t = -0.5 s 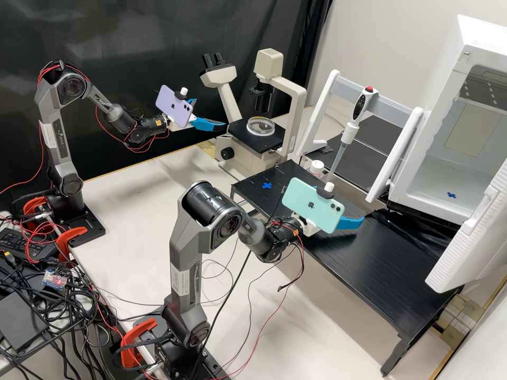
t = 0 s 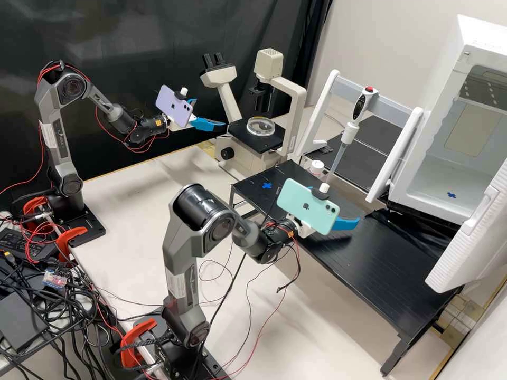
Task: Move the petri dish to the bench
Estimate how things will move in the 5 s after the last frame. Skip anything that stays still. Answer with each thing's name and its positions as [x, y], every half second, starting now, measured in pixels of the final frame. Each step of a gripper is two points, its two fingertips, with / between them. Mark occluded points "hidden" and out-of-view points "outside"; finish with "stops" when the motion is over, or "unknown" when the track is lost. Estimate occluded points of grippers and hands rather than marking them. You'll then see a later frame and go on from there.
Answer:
robot's right gripper: [358, 220]/[316, 191] [311, 173]/[264, 155] [269, 129]/[221, 126] [266, 115]/[222, 115] [283, 115]/[241, 111] [279, 132]/[241, 122] [279, 138]/[241, 127] [271, 139]/[247, 132] [269, 139]/[245, 132] [269, 142]/[244, 135] [269, 145]/[244, 137]

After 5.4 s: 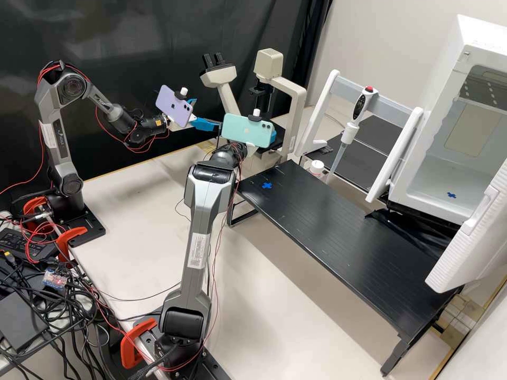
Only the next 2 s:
clear petri dish: [260, 132] [253, 136] [254, 145] [262, 163] [270, 181]
robot's right gripper: [271, 146]/[247, 139] [266, 140]/[239, 133] [273, 145]/[244, 139] [288, 183]/[260, 173] [293, 193]/[249, 178]

